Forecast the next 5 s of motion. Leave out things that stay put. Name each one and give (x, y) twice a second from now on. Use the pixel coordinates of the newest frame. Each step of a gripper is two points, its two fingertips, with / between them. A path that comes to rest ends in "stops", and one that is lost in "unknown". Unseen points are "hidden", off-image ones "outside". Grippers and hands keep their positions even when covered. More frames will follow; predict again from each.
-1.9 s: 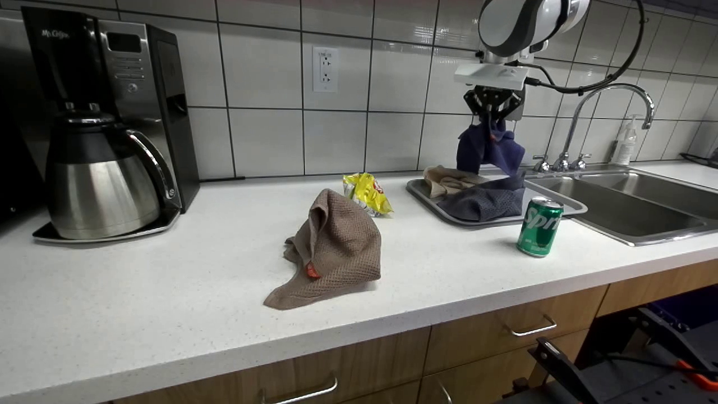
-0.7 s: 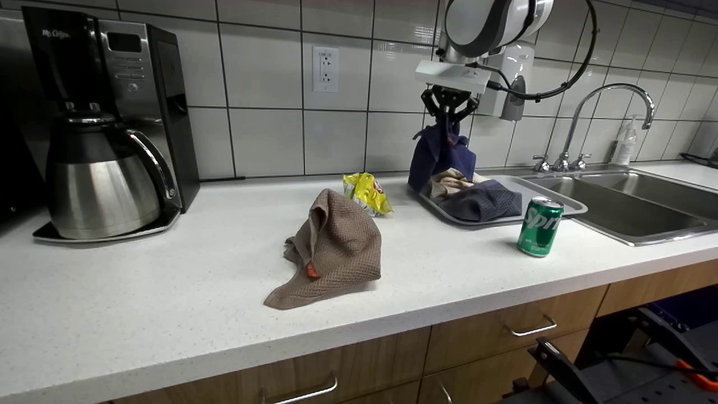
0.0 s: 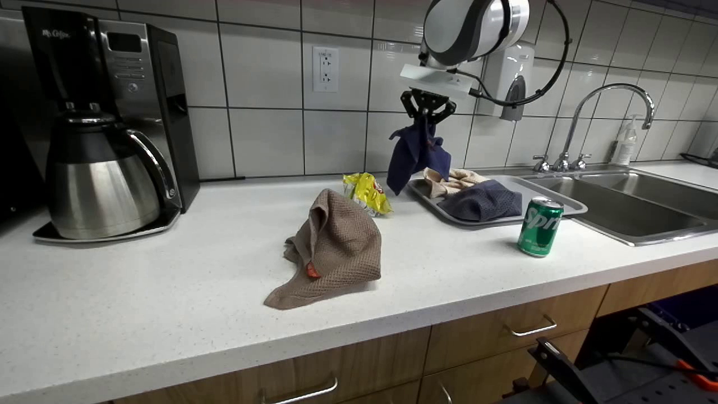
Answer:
navy blue towel: (416, 156) (400, 156) (387, 162) (381, 164) (379, 168) (379, 173) (380, 178) stops
gripper: (422, 134)/(418, 133) (406, 134)/(403, 133) (392, 142)/(390, 142) (385, 145)/(382, 144) (382, 150)/(379, 149) (381, 156)/(378, 155) (382, 161)/(374, 159) (391, 159)/(365, 153) (396, 158)/(366, 150) (407, 154)/(377, 146) (423, 154)/(393, 147)

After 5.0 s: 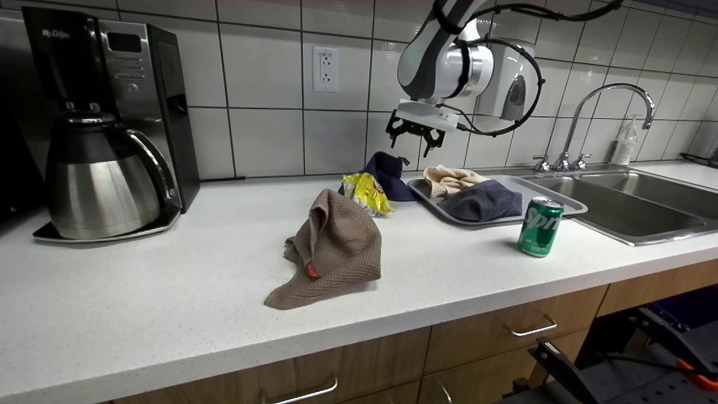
gripper: (423, 154)/(393, 147) (442, 159)/(412, 152) (459, 162)/(429, 156) (472, 166)/(441, 161) (476, 172)/(446, 167) (474, 176)/(444, 171) (471, 179)/(441, 175) (471, 183)/(442, 179) (465, 185)/(451, 183) (461, 184)/(457, 184) (461, 176)/(457, 175)

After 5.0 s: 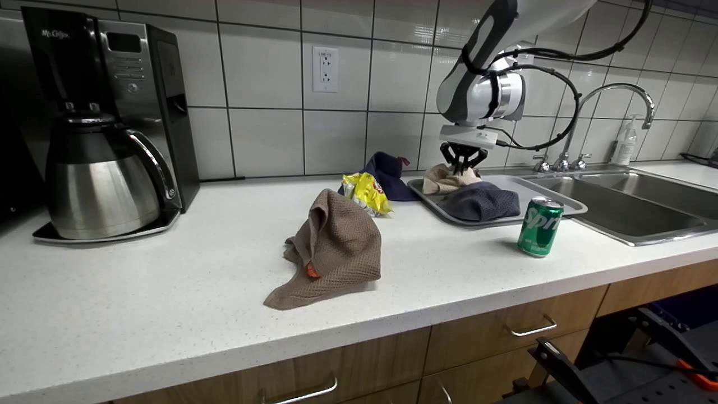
cream towel: (451, 182) (450, 177) (449, 171) (449, 165) (450, 157) (449, 156) (444, 166) (435, 178) (428, 193) (428, 207) (431, 221)
gripper: (461, 176)/(457, 175) (460, 164)/(456, 164) (459, 152)/(455, 151) (459, 138)/(455, 137) (463, 126)/(458, 125) (461, 123)/(455, 122) (454, 129)/(449, 128) (443, 140)/(437, 139) (436, 153)/(429, 152) (436, 169)/(430, 169) (438, 187)/(432, 187)

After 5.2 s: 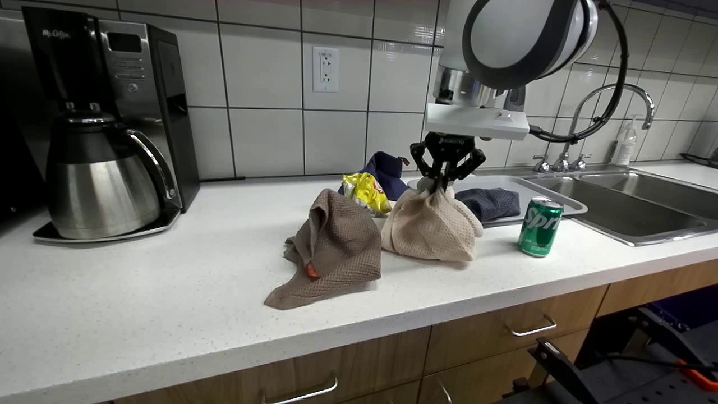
gripper: (439, 195)/(433, 194) (439, 210)/(433, 210) (443, 215)/(427, 214) (450, 196)/(410, 193) (455, 175)/(414, 170) (472, 167)/(432, 160) (491, 171)/(450, 165) (500, 180)/(460, 174) (501, 191)/(462, 187) (508, 197)/(469, 194) (514, 199)/(474, 197)

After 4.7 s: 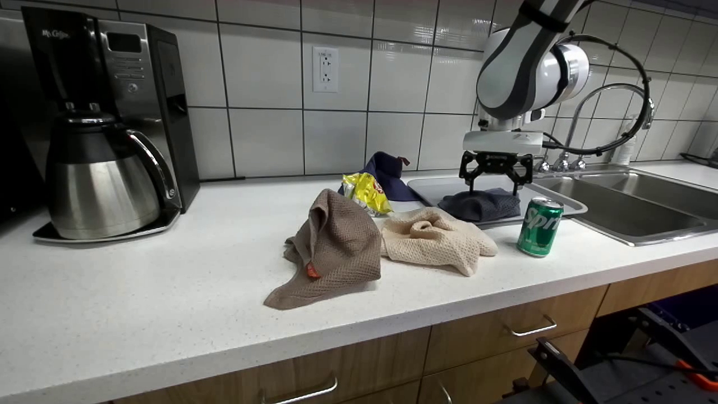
dark grey towel: (480, 204) (480, 204) (480, 205) (481, 205) (482, 205) (484, 205) (492, 196) (502, 188) (519, 177) (534, 167) (541, 156)
gripper: (512, 197)/(473, 195) (514, 201)/(475, 199) (514, 208)/(474, 206) (503, 212)/(482, 211) (492, 211)/(491, 211) (496, 206)/(494, 206) (504, 190)/(503, 189) (515, 171)/(513, 170) (534, 154)/(532, 153) (549, 144)/(547, 144) (553, 130)/(552, 130)

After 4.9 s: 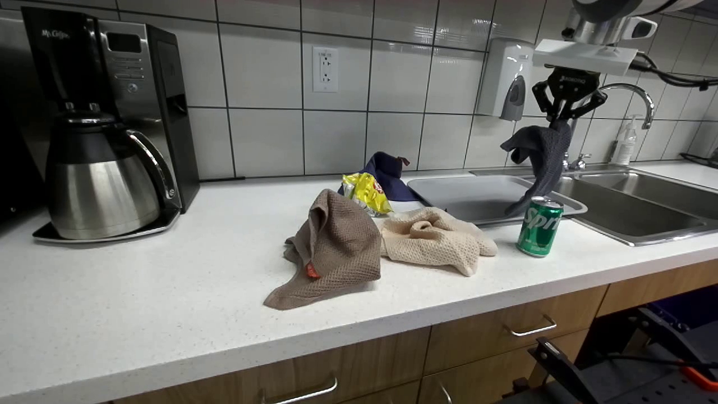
dark grey towel: (541, 158) (544, 144) (554, 142) (567, 144) (577, 145) (582, 142) (582, 136) (582, 140) (592, 158) (601, 177) (610, 197)
gripper: (553, 133)/(551, 132) (554, 117)/(552, 117) (565, 112)/(563, 111) (583, 116)/(581, 116) (592, 113)/(590, 112) (599, 104)/(597, 104) (596, 95)/(594, 94) (597, 100)/(595, 99) (607, 117)/(605, 116) (606, 139)/(604, 138) (620, 161)/(617, 160)

